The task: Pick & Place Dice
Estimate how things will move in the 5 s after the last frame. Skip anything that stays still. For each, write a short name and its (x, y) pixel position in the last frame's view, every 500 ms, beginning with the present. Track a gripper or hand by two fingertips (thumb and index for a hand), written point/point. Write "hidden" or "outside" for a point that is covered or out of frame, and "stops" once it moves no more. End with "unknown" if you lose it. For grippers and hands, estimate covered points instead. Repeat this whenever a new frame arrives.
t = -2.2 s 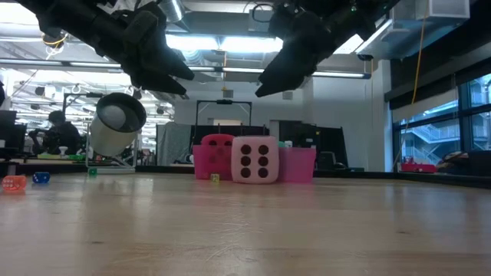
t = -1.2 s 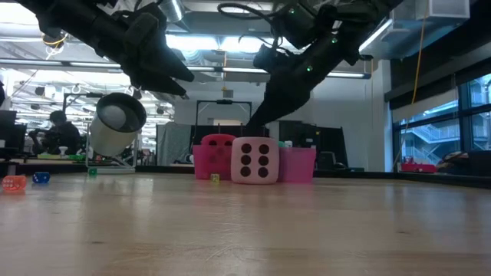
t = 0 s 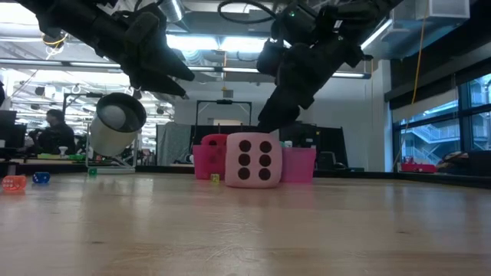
large pink foam die: (253, 160) (253, 160) (252, 159) (252, 156) (252, 155) (250, 154) (250, 154) (252, 153) (253, 152) stops
robot's right gripper: (259, 118)/(254, 134) (247, 108)/(244, 118) (253, 121)/(248, 131) (253, 136)/(250, 140) (254, 148)/(252, 150) (253, 149)/(253, 150) (253, 149)/(252, 150) (256, 140)/(255, 141) (262, 132)/(261, 133) (264, 131)/(263, 131) (263, 117)/(263, 117)

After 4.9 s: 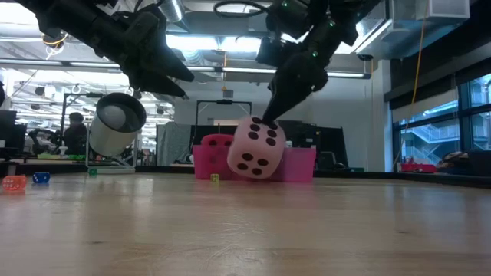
large pink foam die: (256, 147) (240, 152) (228, 156) (239, 159) stops
robot's right gripper: (263, 122)/(263, 122) (263, 108)/(263, 108) (261, 105)/(261, 106) (257, 100)/(257, 103) (262, 85)/(255, 103) (247, 71)/(236, 85) (244, 94)/(235, 98) (250, 90)/(237, 104) (252, 108)/(235, 115) (250, 127)/(232, 131) (252, 141)/(234, 144)

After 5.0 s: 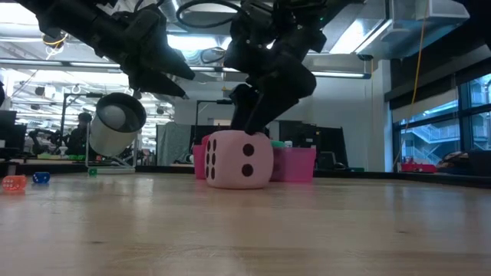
robot's right gripper: (252, 141)/(234, 144) (249, 140)/(231, 143) (252, 142)/(233, 145) (253, 130)/(233, 135) (249, 129)/(232, 134) (245, 144)/(229, 146) (241, 141)/(230, 145) (251, 133)/(236, 136) (249, 126)/(238, 133) (239, 114)/(234, 131) (229, 114)/(231, 130)

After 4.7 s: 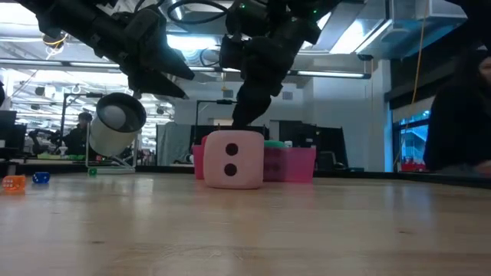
large pink foam die: (234, 159) (234, 159) (233, 159) (232, 158) (234, 158) (238, 158) (237, 158) (237, 159) (237, 159) (255, 158) (274, 154)
human hand on the left: outside outside (413, 168)/(404, 171) (390, 141)/(407, 150) (368, 134)/(379, 144) (351, 133)/(359, 144) outside outside outside outside outside
human hand on the right: outside outside outside (411, 130)/(405, 137) (375, 130)/(371, 136) (357, 127)/(352, 136) (330, 107)/(330, 103) (308, 98)/(310, 86) outside outside outside
robot's right gripper: (234, 116)/(233, 131) (228, 121)/(231, 137) (224, 132)/(229, 146) (225, 133)/(227, 145) (229, 131)/(225, 144) (233, 128)/(228, 142) (233, 147)/(228, 159) (238, 150)/(232, 161) (237, 150)/(232, 159) (253, 138)/(245, 148) (264, 133)/(258, 135)

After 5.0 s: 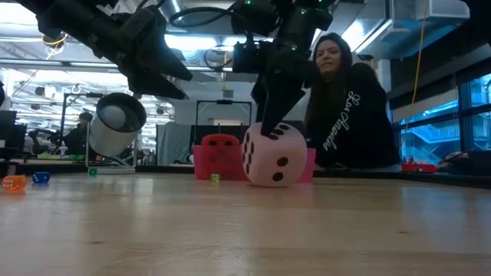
large pink foam die: (274, 154) (280, 154) (283, 154) (286, 153) (290, 140) (295, 118) (299, 110) (295, 129) (289, 143) (284, 142) (284, 142)
large green foam die: hidden hidden hidden (268, 159) (268, 159) (268, 159) (269, 159) (268, 159) (264, 159) (256, 159) (256, 159)
robot's right gripper: (264, 133)/(258, 135) (273, 134)/(269, 135) (278, 136)/(276, 136) (283, 137)/(280, 137) (292, 122)/(289, 121) (298, 117)/(296, 116) (298, 86)/(298, 85) (290, 106)/(290, 106) (284, 125)/(284, 125) (284, 127)/(284, 127) (282, 105)/(282, 105)

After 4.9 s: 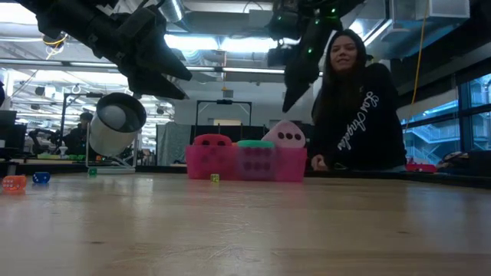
pink plastic basket: (246, 163) (246, 163) (246, 163) (246, 163) (242, 163) (242, 163) (236, 163) (232, 163) (237, 163) (242, 163) (242, 163)
large red foam die: (213, 155) (213, 155) (213, 155) (213, 155) (209, 154) (209, 154) (203, 154) (199, 154) (202, 154) stops
large green foam die: (256, 159) (256, 159) (256, 159) (256, 159) (250, 159) (250, 159) (242, 159) (236, 159) (241, 159) (246, 159) (246, 159)
human hand on the left: (325, 166)/(317, 169) (327, 167)/(318, 170) (330, 167)/(319, 170) (330, 167)/(319, 170) (332, 167)/(326, 170) (333, 166)/(327, 170) (332, 167)/(325, 170) (330, 168)/(323, 170) outside outside outside
robot's right gripper: (284, 111)/(284, 111) (279, 107)/(281, 105) (274, 105)/(277, 104) (281, 124)/(281, 124) (281, 148)/(281, 148) (281, 121)/(281, 121) (275, 114)/(275, 114) (268, 112)/(268, 112) (264, 134)/(264, 134) (265, 121)/(265, 121) (281, 122)/(281, 122)

